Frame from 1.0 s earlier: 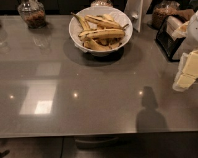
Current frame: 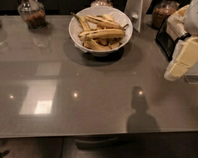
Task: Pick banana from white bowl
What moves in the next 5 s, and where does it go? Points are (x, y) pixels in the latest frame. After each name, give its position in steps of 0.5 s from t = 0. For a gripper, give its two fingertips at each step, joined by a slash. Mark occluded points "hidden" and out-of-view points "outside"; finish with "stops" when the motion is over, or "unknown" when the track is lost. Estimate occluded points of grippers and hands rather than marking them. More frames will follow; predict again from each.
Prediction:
robot gripper: (171, 79)/(167, 76) (155, 62)/(151, 59) (139, 45)/(136, 41) (125, 33)/(122, 29) (116, 30)/(114, 27) (108, 23)/(107, 19) (106, 16)/(105, 12) (105, 13)/(104, 9) (103, 16)/(104, 11) (100, 20)/(101, 14) (99, 22)/(100, 16)

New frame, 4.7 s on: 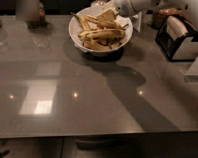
spotted yellow banana: (104, 23) (104, 23) (104, 23) (104, 23) (104, 23) (104, 23) (104, 23) (104, 23) (103, 23) (104, 20) (105, 14)
robot gripper: (99, 21)/(100, 15) (99, 22)/(101, 16) (100, 24)/(101, 17) (100, 26)/(101, 18) (99, 28)/(101, 20) (101, 27)/(103, 19) (101, 28)/(103, 20) (100, 29)/(102, 20) (99, 30)/(101, 22) (99, 28)/(101, 20) (99, 22)/(101, 14)

